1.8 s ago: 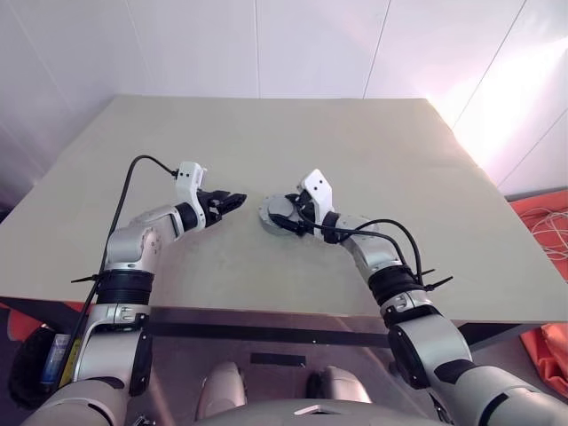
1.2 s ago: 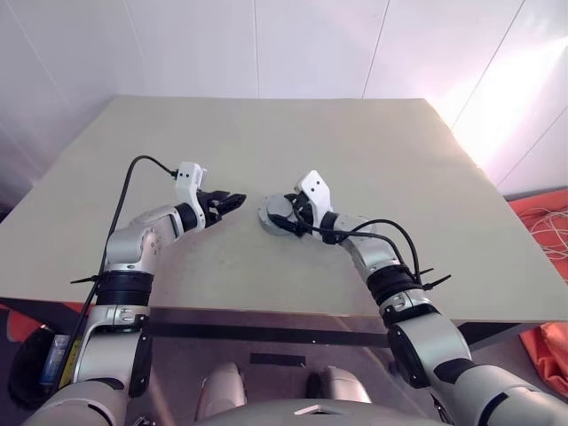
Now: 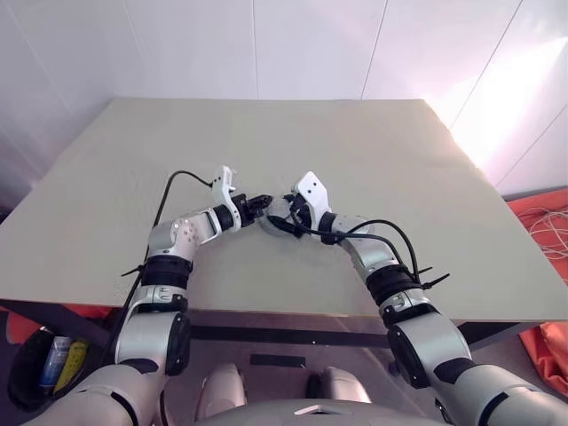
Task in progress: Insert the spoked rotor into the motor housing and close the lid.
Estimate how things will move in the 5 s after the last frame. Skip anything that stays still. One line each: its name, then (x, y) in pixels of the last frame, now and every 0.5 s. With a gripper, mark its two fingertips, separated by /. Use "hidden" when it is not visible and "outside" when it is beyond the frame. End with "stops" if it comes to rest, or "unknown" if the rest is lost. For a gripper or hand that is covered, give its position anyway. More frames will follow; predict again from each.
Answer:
round gray motor housing: (279, 215) (280, 215) (281, 216) (285, 216) (288, 217) (286, 216) (283, 215) (282, 213) (284, 209) (295, 180) (294, 170)
left gripper: (272, 198)/(264, 209) (272, 201)/(265, 210) (272, 204)/(265, 211) (273, 207)/(267, 212) (273, 209)/(268, 213) (272, 209)/(266, 213) (268, 209)/(263, 214) (265, 209)/(260, 214) (264, 210)/(259, 214) (236, 179)/(230, 188) (225, 160)/(220, 177)
right gripper: (268, 217)/(283, 197) (267, 219)/(284, 197) (266, 221)/(286, 197) (295, 213)/(316, 195) (317, 207)/(337, 207) (304, 211)/(319, 229) (285, 207)/(302, 227) (267, 204)/(286, 224) (268, 205)/(284, 221) (281, 177)/(292, 195) (280, 168)/(291, 185)

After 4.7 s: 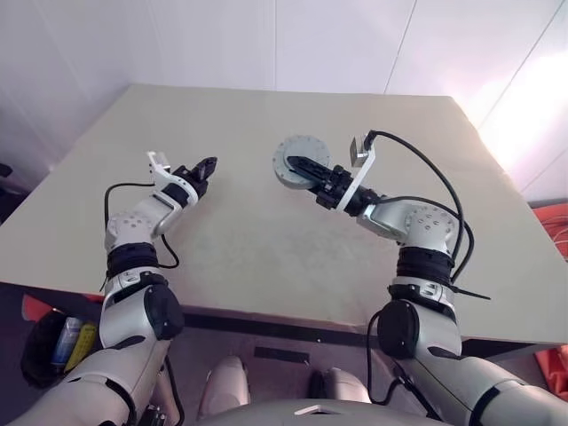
round gray motor housing: (301, 162) (289, 175) (278, 188) (269, 199) (265, 202) (264, 200) (265, 201) (270, 198) (271, 192) (265, 190) (260, 188)
left gripper: (217, 158)/(211, 170) (231, 161)/(226, 181) (246, 165)/(240, 192) (258, 168)/(251, 201) (253, 170)/(248, 202) (267, 176)/(259, 208) (267, 182)/(259, 210) (264, 181)/(258, 208) (263, 181)/(257, 203) (257, 179)/(253, 200) (249, 178)/(247, 198)
right gripper: (287, 159)/(296, 178) (276, 173)/(288, 191) (265, 188)/(279, 204) (257, 201)/(272, 215) (254, 204)/(269, 218) (251, 201)/(266, 215) (252, 203)/(267, 217) (257, 200)/(271, 213) (256, 193)/(270, 208) (249, 190)/(264, 206) (241, 189)/(257, 204)

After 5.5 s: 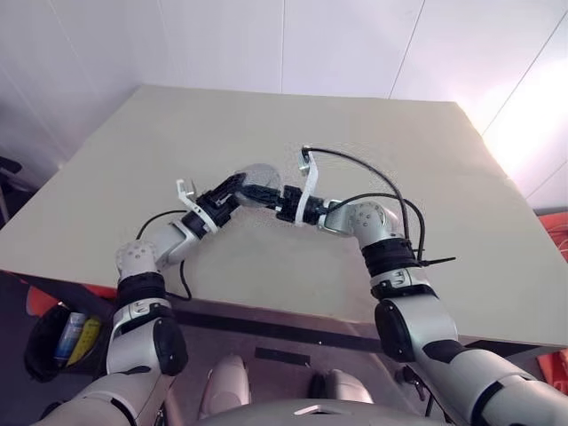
round gray motor housing: (257, 185) (212, 180) (176, 179) (171, 189) (167, 200) (101, 228) (99, 226) (111, 217) (117, 215) (121, 215) (124, 214)
left gripper: (246, 174)/(243, 195) (202, 170)/(204, 189) (165, 172)/(171, 189) (160, 175)/(166, 197) (155, 178)/(161, 205) (89, 211)/(99, 230) (64, 225)/(89, 239) (43, 204)/(58, 233) (245, 188)/(230, 189) (265, 202)/(253, 194) (280, 212)/(267, 199)
right gripper: (238, 188)/(255, 203) (258, 191)/(270, 201) (274, 188)/(282, 195) (276, 188)/(284, 196) (277, 188)/(285, 196) (279, 189)/(287, 197) (277, 190)/(285, 198) (272, 191)/(281, 200) (301, 201)/(319, 187) (326, 205)/(347, 189) (334, 213)/(355, 192)

